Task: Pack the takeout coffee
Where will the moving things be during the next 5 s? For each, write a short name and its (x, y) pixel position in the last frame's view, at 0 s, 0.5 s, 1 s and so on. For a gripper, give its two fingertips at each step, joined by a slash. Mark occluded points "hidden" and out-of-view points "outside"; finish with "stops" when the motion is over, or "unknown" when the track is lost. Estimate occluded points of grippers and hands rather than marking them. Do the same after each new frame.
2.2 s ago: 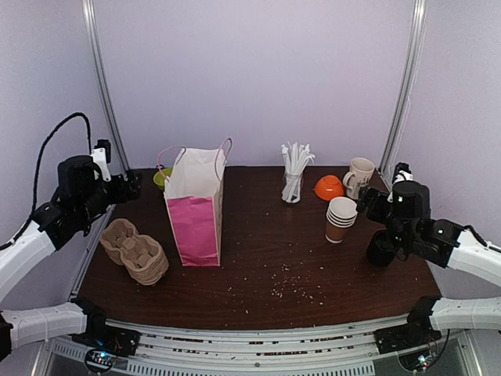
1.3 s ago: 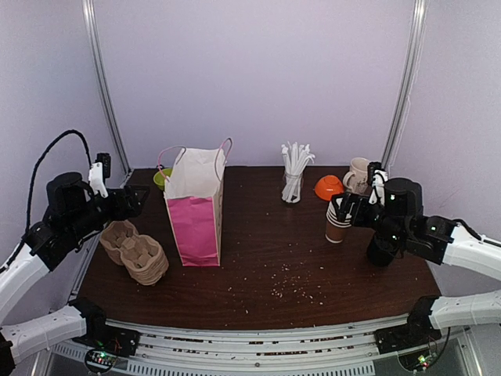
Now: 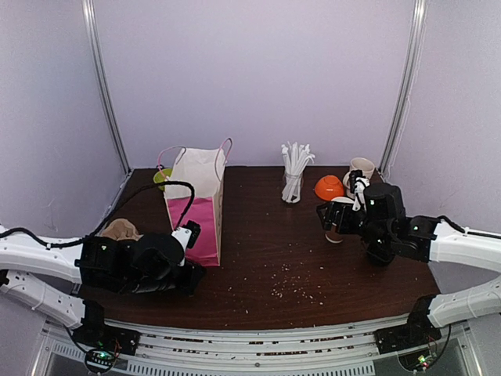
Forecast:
pink and white paper bag: (196, 205) (196, 205) (196, 205) (201, 195) (207, 183) (209, 169) (206, 165) stops
robot's left gripper: (204, 270)/(204, 270) (178, 258)/(187, 258) (186, 275)/(194, 276) (201, 260)/(202, 261) (207, 245)/(207, 245) (211, 227)/(212, 227) (202, 231)/(226, 235) (211, 233)/(236, 244) (209, 239)/(232, 250) stops
robot's right gripper: (317, 209)/(345, 211) (318, 210)/(346, 213) (315, 214)/(342, 216) (316, 216)/(343, 218) (316, 218)/(344, 219) (316, 218)/(345, 218) (320, 194)/(351, 195) (333, 206)/(348, 203) (328, 210)/(339, 208) (332, 211)/(333, 211) (335, 207)/(335, 207)

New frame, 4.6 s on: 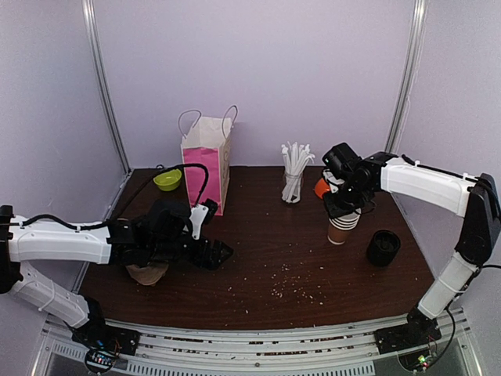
stack of brown paper cups: (342, 223) (340, 222) (316, 242) (317, 240) hidden (317, 240) (317, 240) (317, 240) (316, 240) (319, 238) (333, 228)
brown paper cup: (344, 215) (343, 214) (322, 226) (323, 205) (286, 251) (269, 272) stops
robot's left gripper: (209, 242)/(232, 252) (211, 244)/(234, 254) (233, 241)/(255, 247) (234, 240)/(256, 245) (200, 227)/(223, 231) (186, 230)/(210, 233) (185, 230)/(209, 233) (184, 231)/(210, 234) (185, 235)/(211, 239) (185, 237)/(211, 241) (181, 235)/(207, 239)
robot's right gripper: (333, 211)/(334, 211) (333, 207)/(333, 207) (313, 220)/(313, 220) (315, 195)/(315, 195) (272, 246)/(272, 246) (251, 282)/(255, 278) (246, 270)/(261, 257) (324, 206)/(344, 204) (320, 224)/(336, 224) (323, 231)/(330, 230) (345, 218)/(349, 218)

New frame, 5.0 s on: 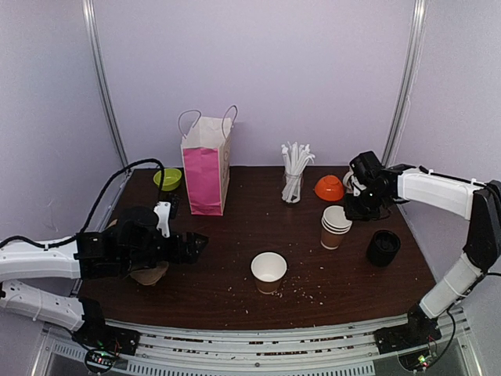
stack of brown paper cups: (335, 227) (344, 221) (341, 222) (344, 215) stops
robot's left gripper: (181, 235)/(207, 239) (177, 234)/(203, 238) (177, 235)/(203, 238) (174, 234)/(200, 238) (171, 234)/(197, 238) (158, 215)/(187, 216) (133, 231)/(152, 226) (144, 244)/(159, 241) (151, 248)/(161, 247) (157, 247)/(158, 247) (156, 245)/(156, 245)
robot's right gripper: (347, 216)/(351, 217) (357, 213)/(362, 214) (354, 215)/(357, 215) (359, 205)/(359, 205) (349, 208)/(361, 209) (325, 178)/(344, 176) (291, 207)/(316, 207) (258, 225)/(280, 223) (223, 233)/(243, 232) (196, 239)/(214, 242) (175, 250)/(190, 256)

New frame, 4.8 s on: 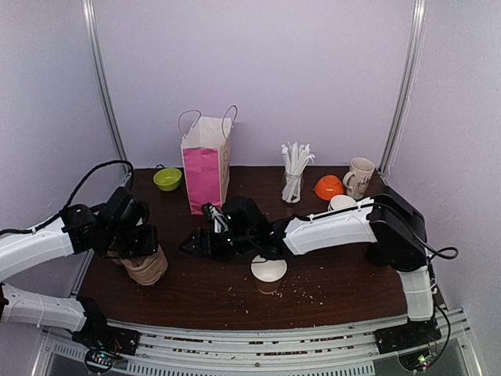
cardboard cup carrier: (132, 245) (132, 245) (132, 245) (132, 245) (131, 245) (130, 243) (128, 239) (127, 227) (121, 200) (148, 181) (180, 201)
robot's left gripper: (156, 245)/(156, 245) (157, 246)/(157, 246) (159, 247)/(159, 247) (157, 248)/(158, 248) (156, 247)/(157, 247) (154, 247)/(154, 246) (150, 230)/(151, 230) (140, 215)/(140, 215) (128, 184)/(128, 184) (164, 178)/(164, 179) (187, 201)/(188, 201)
robot's right gripper: (181, 247)/(198, 252) (162, 250)/(176, 258) (161, 255)/(170, 262) (160, 256)/(165, 261) (159, 255)/(163, 259) (160, 256)/(163, 259) (161, 258)/(164, 261) (160, 258)/(165, 262) (161, 240)/(172, 250) (240, 186)/(253, 195) (276, 210)/(292, 214)

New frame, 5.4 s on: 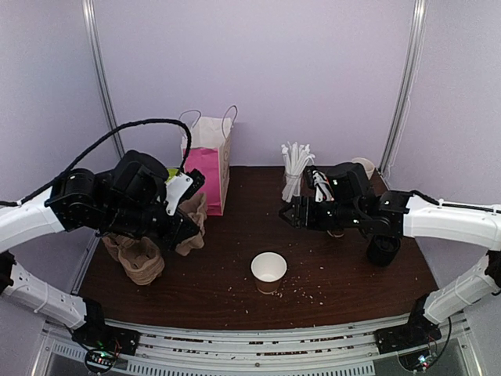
cardboard cup carrier: (190, 223) (200, 242) (201, 251) (199, 254) stops
robot's left gripper: (197, 230)/(197, 230) (216, 256)/(216, 256) (210, 274)/(210, 274) (204, 265)/(218, 284) (186, 236)/(207, 245) (172, 232)/(188, 234) (183, 239)/(194, 241) (186, 239)/(195, 241) (177, 220)/(196, 224) (201, 199)/(219, 206) (206, 209)/(222, 215)
robot's right gripper: (280, 213)/(296, 216) (299, 217)/(317, 217) (305, 223)/(323, 222) (304, 224)/(322, 224) (293, 213)/(311, 214) (276, 181)/(294, 185) (260, 163)/(282, 170) (231, 142)/(254, 153) (262, 168)/(288, 172) (349, 212)/(367, 213) (370, 236)/(383, 237)

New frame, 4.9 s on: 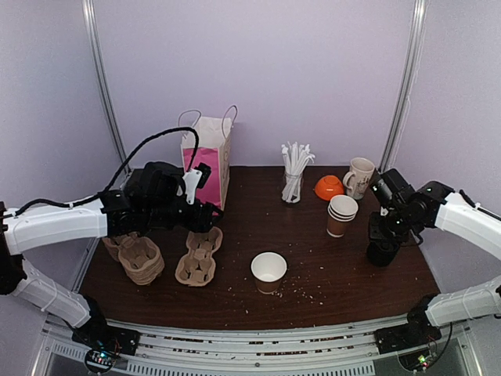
black cup lid: (386, 240) (386, 240) (386, 240) (387, 242) (387, 244) (388, 245) (379, 233) (348, 205) (282, 200) (246, 216) (236, 226)
robot's left gripper: (205, 208)/(222, 215) (206, 211)/(223, 217) (208, 212)/(223, 219) (208, 211)/(224, 218) (209, 212)/(224, 218) (209, 213)/(224, 219) (210, 213)/(224, 219) (207, 209)/(224, 216) (220, 185)/(235, 216) (218, 194)/(217, 248) (228, 204)/(218, 256)
robot's right gripper: (370, 234)/(383, 236) (370, 236)/(380, 238) (371, 242)/(380, 243) (373, 242)/(378, 243) (374, 243)/(382, 243) (376, 244)/(379, 244) (379, 238)/(380, 238) (355, 199)/(356, 199) (274, 201)/(274, 201) (251, 215)/(251, 215) (236, 239)/(236, 239)

